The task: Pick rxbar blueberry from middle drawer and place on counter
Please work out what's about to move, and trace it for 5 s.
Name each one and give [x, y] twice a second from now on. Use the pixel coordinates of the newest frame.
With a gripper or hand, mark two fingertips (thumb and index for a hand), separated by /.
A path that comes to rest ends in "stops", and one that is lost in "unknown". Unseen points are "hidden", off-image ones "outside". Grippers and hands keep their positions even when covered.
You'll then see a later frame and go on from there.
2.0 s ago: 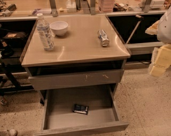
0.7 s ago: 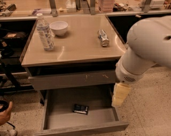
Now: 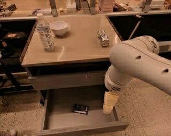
black VR controller: hidden [2, 110] [0, 111] hidden [0, 107] [3, 106] [5, 105] [5, 105] [3, 105] [2, 106] [6, 107]
robot gripper with yellow fingers: [106, 113]/[108, 76] [100, 115]/[102, 82] [93, 115]/[96, 86] [90, 116]/[93, 89] [90, 117]/[93, 92] [84, 122]/[88, 99] [79, 122]/[84, 102] [78, 121]/[84, 102] [79, 119]/[85, 101] [81, 118]/[87, 100] [80, 120]/[85, 102]
human hand: outside [1, 110]/[7, 105] [0, 110]/[4, 107] outside [0, 107]/[3, 103] [2, 104]/[9, 100] [6, 102]/[15, 98] [4, 102]/[13, 97] [2, 102]/[10, 97] [1, 104]/[8, 97] [5, 105]/[13, 98]

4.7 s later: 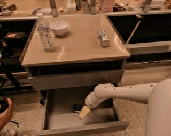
dark blue rxbar snack bar: [81, 109] [81, 109] [81, 109] [81, 109] [80, 110] [79, 112] [79, 112] [79, 114] [82, 116] [84, 116] [85, 112]
black VR controller: [3, 107] [7, 107] [8, 107] [7, 107] [7, 107] [5, 107] [2, 108] hidden hidden hidden hidden
robot gripper with yellow fingers: [81, 118]/[87, 100] [80, 121]/[85, 103] [80, 122]/[85, 104] [80, 121]/[85, 104] [80, 118]/[84, 107] [81, 115]/[83, 110] [81, 115]/[82, 110] [81, 114]/[82, 111] [83, 114]/[83, 111] [85, 114]/[85, 111] [86, 111]/[86, 108]
human hand: [1, 105]/[9, 98] [7, 105]/[16, 98] [9, 106]/[18, 99] [9, 106]/[17, 102] [8, 107]/[16, 102] [6, 107]/[14, 103] [2, 108]/[7, 104] [0, 111]/[1, 107] outside outside outside

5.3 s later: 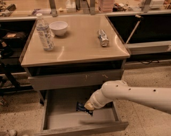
dark blue rxbar snack bar: [85, 109] [85, 106] [84, 100] [84, 94] [84, 86] [84, 78] [82, 69] [81, 59] [80, 51] [79, 47] [77, 45]
robot gripper with yellow fingers: [86, 108]/[86, 105] [86, 104]/[86, 102] [86, 99]/[85, 96] [85, 92]/[85, 89] [85, 84]/[85, 82] [85, 76]/[84, 73] [83, 67]/[82, 64] [81, 57]/[81, 54] [80, 49]/[80, 46] [80, 44]/[80, 41] [78, 42]/[78, 39]

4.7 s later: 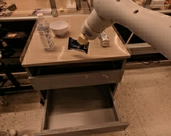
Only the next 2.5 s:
dark blue rxbar snack bar: [78, 45] [76, 44] [73, 44] [69, 45] stops
robot gripper with yellow fingers: [79, 43]/[79, 40] [77, 42]/[77, 39] [74, 42]/[74, 39] [71, 43]/[72, 40] stops

